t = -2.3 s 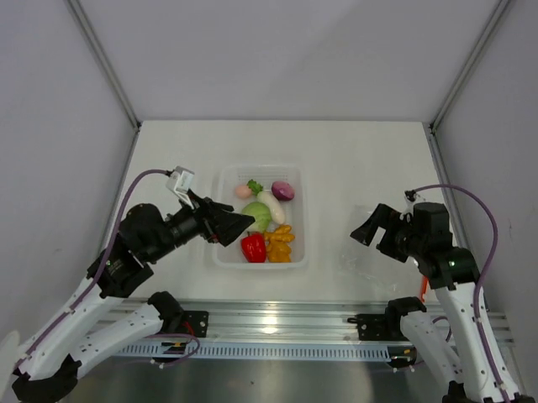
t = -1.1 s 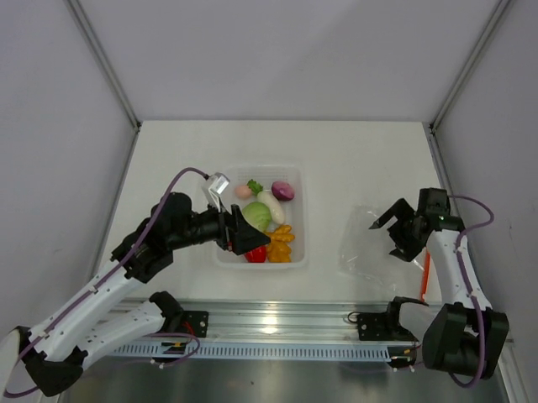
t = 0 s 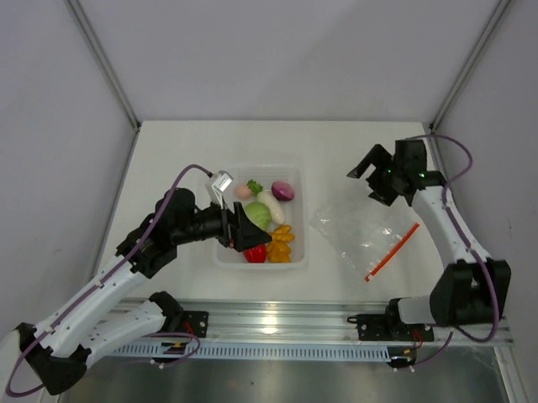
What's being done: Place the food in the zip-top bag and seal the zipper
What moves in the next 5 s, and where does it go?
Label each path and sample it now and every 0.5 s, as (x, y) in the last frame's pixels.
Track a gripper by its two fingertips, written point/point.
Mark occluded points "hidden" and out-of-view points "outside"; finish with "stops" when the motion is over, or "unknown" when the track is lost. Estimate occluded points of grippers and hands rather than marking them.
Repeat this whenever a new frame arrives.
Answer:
clear zip-top bag with orange zipper: (364, 228) (364, 228) (364, 228) (359, 222) (357, 218) (352, 211) stops
robot's left gripper: (255, 228)/(271, 236) (268, 233)/(282, 239) (266, 227)/(280, 235) (265, 228)/(279, 237) (266, 230)/(280, 242) (265, 232)/(279, 245) (272, 237)/(286, 255) (290, 239)/(305, 259) (308, 231)/(325, 249) (314, 232)/(332, 247) (317, 230)/(335, 244)
robot's right gripper: (350, 176)/(370, 195) (397, 239)/(410, 268) (383, 248)/(392, 275) (366, 230)/(377, 254) (370, 234)/(378, 250) (373, 232)/(376, 238) (375, 237)/(375, 237) (377, 226)/(385, 238) (364, 238)/(368, 246) (365, 233)/(367, 237) (366, 228)/(369, 233)

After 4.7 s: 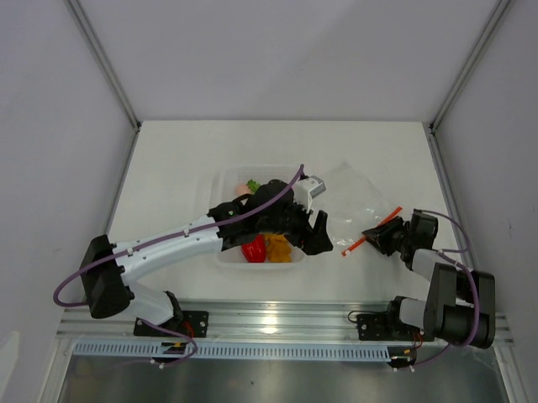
clear zip-top bag with orange zipper: (351, 208) (351, 208) (351, 208) (351, 208) (350, 207) (351, 206) (361, 202) (374, 198) (375, 212) (371, 226) (371, 229)
robot's left gripper: (314, 232)/(332, 247) (336, 227)/(345, 234) (346, 235)/(352, 238) (344, 235)/(348, 237) (346, 248)/(346, 248) (350, 249)/(350, 249) (348, 253)/(348, 253) (334, 242)/(347, 253) (319, 236)/(341, 260) (331, 243)/(354, 270) (332, 242)/(357, 267)
robot's right gripper: (364, 231)/(367, 236) (370, 227)/(373, 232) (368, 234)/(371, 240) (366, 234)/(368, 240) (363, 232)/(365, 237) (363, 226)/(365, 231) (361, 228)/(362, 230) (374, 206)/(374, 206) (373, 225)/(373, 225) (363, 234)/(363, 234) (362, 235)/(362, 235)

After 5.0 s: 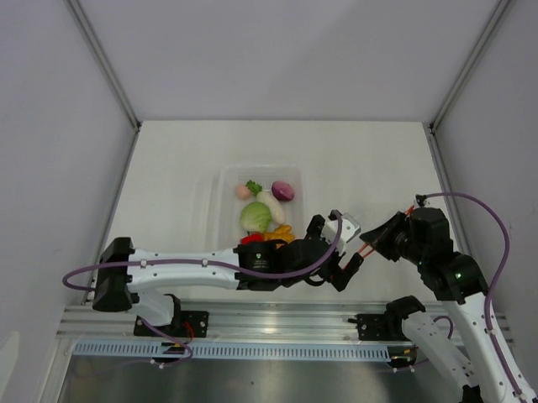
clear zip-top bag with orange zipper: (371, 229) (372, 230) (372, 230) (372, 229) (370, 228) (368, 226) (375, 210) (372, 216) (369, 213) (364, 204) (362, 216)
robot's left gripper: (332, 242)/(357, 267) (334, 240)/(356, 263) (337, 237)/(358, 259) (337, 238)/(358, 259) (350, 250)/(351, 251) (341, 236)/(341, 236) (350, 223)/(350, 223) (347, 226)/(347, 226) (340, 219)/(340, 219) (345, 232)/(348, 233) (322, 236)/(344, 248)
robot's right gripper: (362, 235)/(362, 235) (362, 235)/(362, 235) (362, 235)/(362, 235) (362, 236)/(362, 236) (360, 237)/(360, 237) (357, 221)/(376, 237) (365, 214)/(381, 229) (365, 219)/(372, 225) (383, 216)/(383, 216) (381, 208)/(381, 208) (375, 210)/(375, 210)

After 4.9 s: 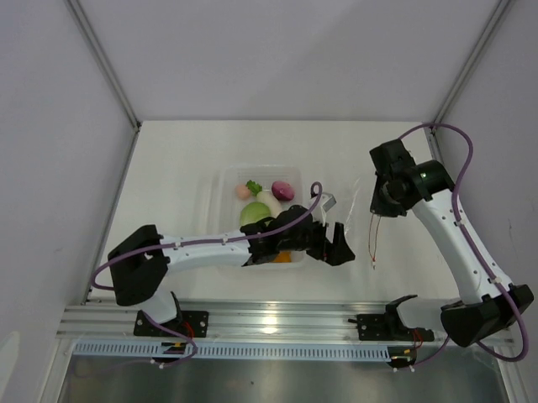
clear zip-top bag with orange zipper: (364, 216) (357, 217) (350, 218) (359, 213) (366, 229) (367, 237) stops
robot's left gripper: (332, 245)/(354, 255) (317, 205)/(341, 221) (328, 221)/(342, 230) (349, 220)/(349, 220) (366, 240)/(366, 240) (325, 240)/(332, 242) (303, 213)/(327, 224) (241, 205)/(269, 207) (241, 212)/(269, 213) (246, 214)/(271, 215) (256, 214)/(264, 214)
robot's right gripper: (380, 213)/(380, 213) (358, 207)/(358, 207) (349, 210)/(349, 210) (366, 197)/(366, 197) (364, 206)/(364, 206) (351, 231)/(351, 231) (345, 226)/(345, 226) (344, 227)/(344, 227) stops

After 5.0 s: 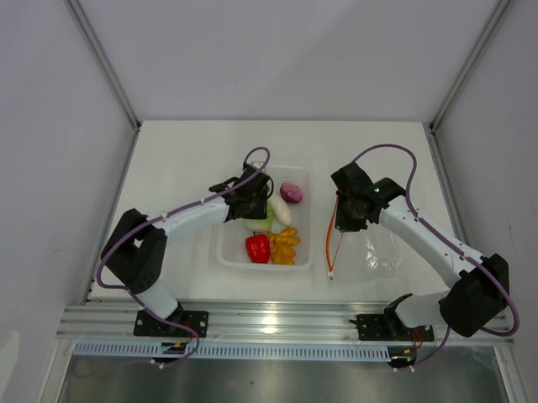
clear zip-top bag with orange zipper: (364, 238) (362, 237) (359, 236) (355, 233) (353, 231) (351, 231) (349, 228) (351, 233) (353, 237) (348, 229) (332, 209)
green cabbage: (259, 217) (273, 217) (295, 224) (318, 239) (319, 245) (318, 241) (317, 234) (314, 223) (316, 221) (326, 228) (326, 232)
robot's left gripper: (257, 214)/(265, 214) (255, 203)/(265, 203) (292, 223)/(297, 227) (315, 232)/(317, 236) (315, 238)/(317, 241) (313, 236)/(318, 238) (312, 228)/(321, 230) (306, 215)/(317, 216) (312, 216)/(326, 219) (314, 226)/(331, 233) (330, 239)/(336, 248)
robot's right gripper: (341, 229)/(341, 229) (341, 228)/(341, 228) (334, 228)/(334, 228) (330, 228)/(330, 228) (331, 228)/(331, 228) (332, 231)/(332, 231) (331, 224)/(331, 224) (320, 231)/(320, 231) (328, 218)/(328, 218) (332, 218)/(332, 218) (333, 213)/(333, 213)

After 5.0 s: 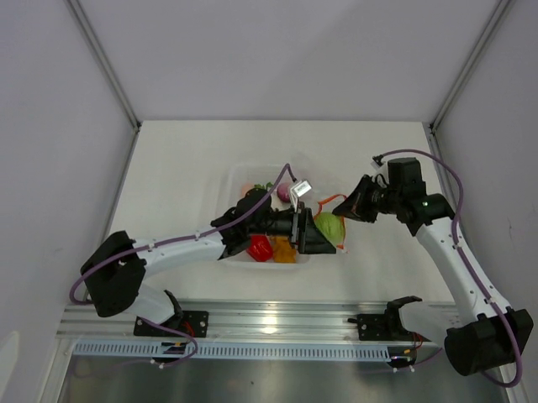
clear zip-top bag with orange zipper: (330, 207) (352, 226) (346, 228) (341, 230) (349, 221) (357, 212) (361, 219) (358, 222) (355, 221) stops
green cabbage: (326, 230) (324, 246) (331, 246) (339, 246) (341, 238) (343, 230) (355, 238) (360, 242) stops
robot's left gripper: (328, 241)/(336, 248) (332, 214)/(339, 222) (299, 204)/(308, 216) (306, 235)/(318, 242) (330, 227)/(330, 227) (345, 206)/(345, 206) (324, 218)/(334, 222) (278, 182)/(304, 186) (254, 193)/(281, 187) (257, 202)/(283, 196) (259, 211)/(284, 205)
robot's right gripper: (333, 212)/(333, 212) (329, 226)/(329, 226) (338, 218)/(338, 218) (341, 217)/(341, 217) (353, 220)/(353, 220) (389, 202)/(389, 202) (379, 212)/(379, 212) (369, 210)/(369, 210) (366, 209)/(366, 209) stops

